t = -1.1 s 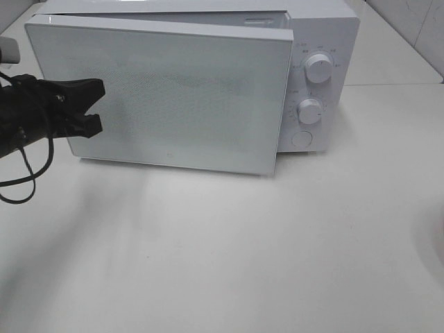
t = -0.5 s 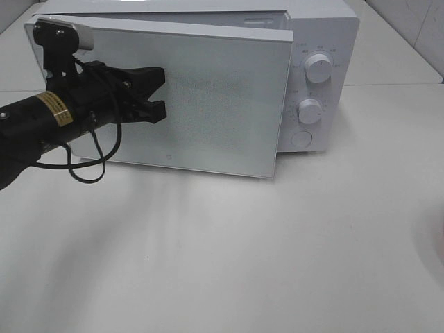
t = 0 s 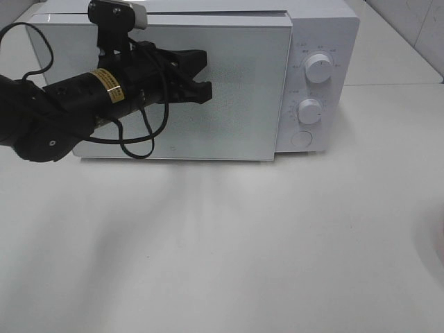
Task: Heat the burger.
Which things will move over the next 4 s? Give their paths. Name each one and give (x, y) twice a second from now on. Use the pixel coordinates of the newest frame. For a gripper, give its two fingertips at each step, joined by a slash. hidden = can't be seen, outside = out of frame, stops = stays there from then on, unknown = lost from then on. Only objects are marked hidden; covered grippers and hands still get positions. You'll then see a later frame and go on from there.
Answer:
left gripper: (205, 58)/(211, 92) (243, 46)/(253, 81) (256, 76)/(264, 103) (268, 106)/(275, 125) (224, 141)/(224, 167) (155, 154)/(151, 194) outside outside outside

